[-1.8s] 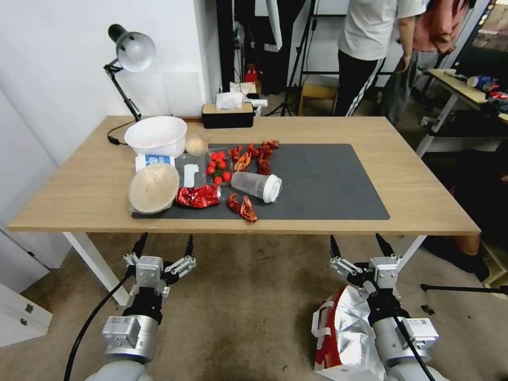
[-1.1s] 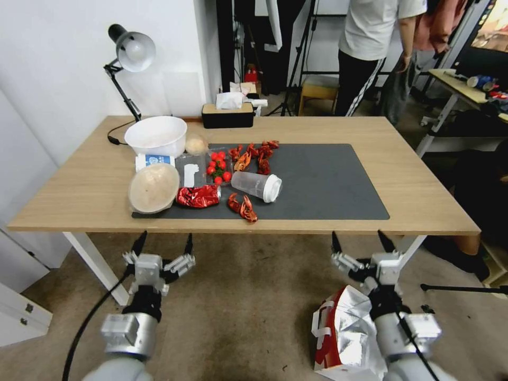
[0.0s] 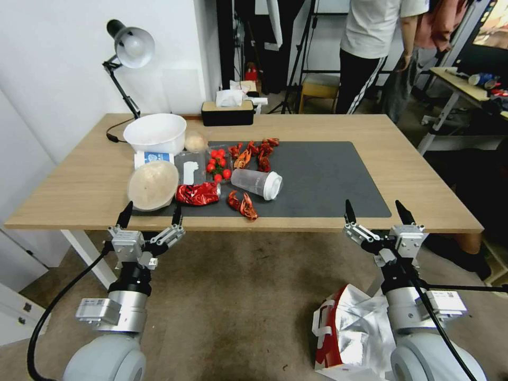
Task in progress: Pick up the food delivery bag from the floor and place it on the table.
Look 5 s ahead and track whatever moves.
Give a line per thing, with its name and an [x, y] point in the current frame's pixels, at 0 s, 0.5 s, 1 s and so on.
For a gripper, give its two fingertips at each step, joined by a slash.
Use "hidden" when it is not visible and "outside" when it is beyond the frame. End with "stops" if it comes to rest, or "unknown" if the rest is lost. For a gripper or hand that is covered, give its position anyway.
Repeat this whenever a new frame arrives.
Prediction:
red and white delivery bag: [359, 337] [361, 335] [363, 334] [365, 332] [368, 330] [370, 329] [372, 327] [375, 325] [378, 323] [380, 322] [383, 320]
robot's left gripper: [135, 202]/[180, 201] [140, 202]/[185, 202] [140, 203]/[185, 203] [140, 203]/[186, 204] [144, 205]/[189, 205] stops

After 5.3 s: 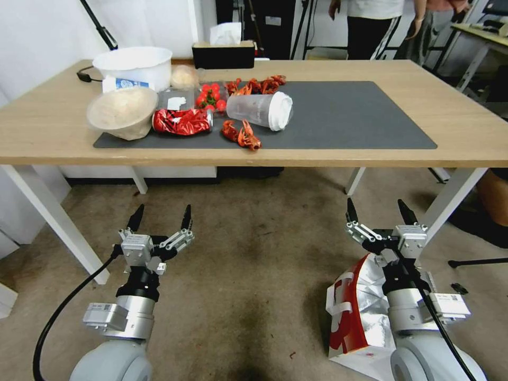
red and white delivery bag: [385, 319] [388, 317] [391, 316] [394, 314] [397, 312] [401, 310] [404, 307] stops
robot's right gripper: [399, 201]/[351, 199] [399, 201]/[351, 199] [401, 201]/[352, 199] [402, 201]/[353, 199] [402, 201]/[353, 199] [402, 202]/[353, 200] [402, 202]/[353, 200] [416, 210]/[365, 210] [478, 244]/[423, 240] [488, 254]/[436, 250] [497, 261]/[446, 257]

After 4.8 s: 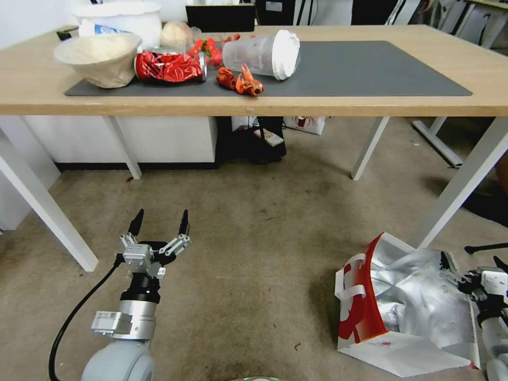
red and white delivery bag: [404, 307] [404, 307] [404, 307] [404, 307] [403, 307] [402, 306] [372, 293] [355, 287] [352, 291] [355, 296] [356, 298]
robot's left gripper: [145, 210]/[187, 211] [143, 212]/[185, 212] [143, 211]/[186, 212] [142, 211]/[186, 211] [141, 210]/[185, 210] [140, 210]/[184, 210] [129, 205]/[175, 206] [124, 205]/[171, 204] [122, 200]/[170, 200] [129, 201]/[176, 202] [131, 201]/[178, 203]
robot's right gripper: [495, 258]/[444, 253] [491, 261]/[442, 258] [483, 262]/[442, 259] [464, 266]/[444, 265] [451, 268]/[448, 267] [448, 264]/[448, 264] [407, 231]/[407, 232] [367, 205]/[367, 205] [357, 200]/[357, 200] [360, 207]/[360, 207] [359, 210]/[359, 210]

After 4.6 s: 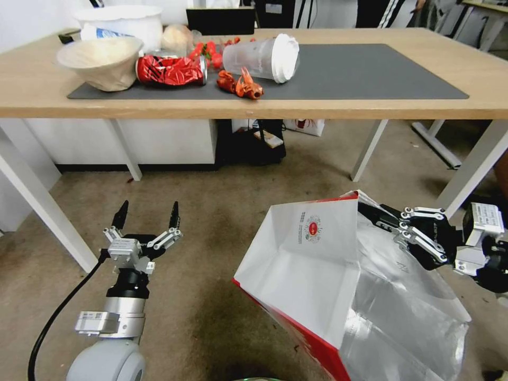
robot's left gripper: [130, 201]/[177, 202] [131, 201]/[178, 203] [130, 200]/[177, 202] [130, 199]/[177, 201] [131, 199]/[179, 202] [132, 201]/[179, 203] [131, 202]/[178, 205] [133, 206]/[180, 210] [134, 206]/[180, 210] stops

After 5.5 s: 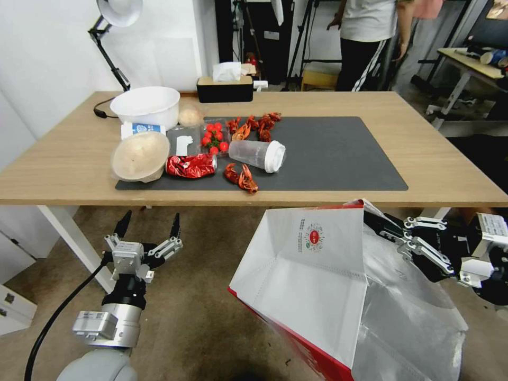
red and white delivery bag: [352, 302] [352, 302] [351, 302] [350, 302] [350, 302] [350, 302] [348, 259] [346, 217] [355, 171] [373, 150] [362, 134]
robot's left gripper: [133, 211]/[179, 214] [132, 211]/[178, 214] [132, 212]/[178, 214] [133, 211]/[178, 214] [131, 211]/[177, 213] [133, 208]/[180, 211] [132, 209]/[179, 212] [134, 211]/[181, 214] [138, 214]/[185, 217] [142, 216]/[189, 220] [141, 218]/[189, 222]
robot's right gripper: [363, 216]/[363, 216] [363, 216]/[363, 216] [363, 216]/[362, 216] [362, 217]/[362, 217] [362, 217]/[362, 217] [362, 218]/[362, 218] [362, 200]/[362, 200] [370, 128]/[370, 128] [410, 53]/[410, 53] [420, 47]/[420, 47] [404, 52]/[404, 52]

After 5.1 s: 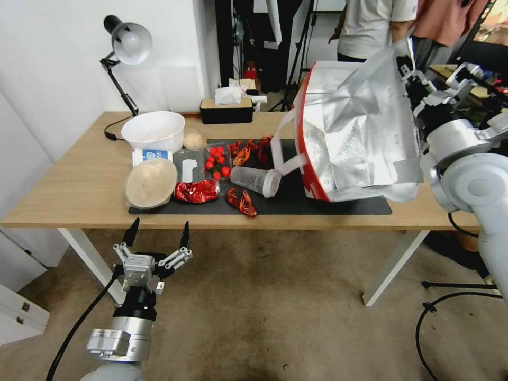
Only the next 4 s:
red and white delivery bag: [358, 131] [348, 126] [338, 124] [330, 125] [330, 127] [325, 127] stops
robot's left gripper: [141, 219]/[188, 222] [145, 221]/[191, 225] [146, 221]/[192, 225] [145, 221]/[192, 225] [148, 220]/[194, 225] [144, 221]/[190, 225] [144, 230]/[187, 235] stops
robot's right gripper: [401, 59]/[401, 59] [404, 74]/[403, 72] [420, 77]/[404, 66] [424, 86]/[399, 71] [433, 105]/[397, 99] [409, 167]/[366, 171] [399, 217]/[356, 220] stops

